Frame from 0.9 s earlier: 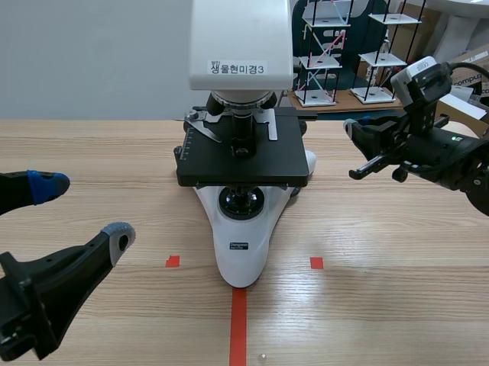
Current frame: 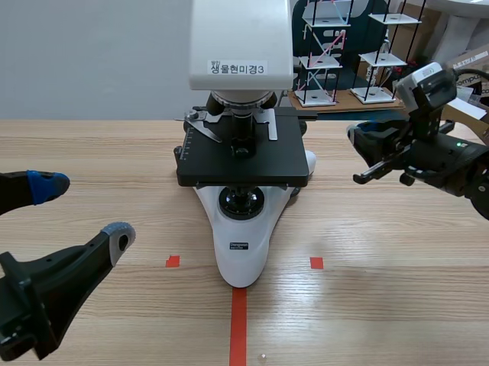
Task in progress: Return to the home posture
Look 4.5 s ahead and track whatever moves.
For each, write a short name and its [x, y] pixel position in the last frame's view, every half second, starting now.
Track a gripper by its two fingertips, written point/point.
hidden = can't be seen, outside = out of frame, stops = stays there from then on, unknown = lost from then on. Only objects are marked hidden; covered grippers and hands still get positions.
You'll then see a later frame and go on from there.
robot's right gripper: [357, 131]/[364, 128] [362, 155]/[395, 137] [364, 204]/[427, 162] [373, 244]/[440, 187] [381, 232]/[450, 174] stops

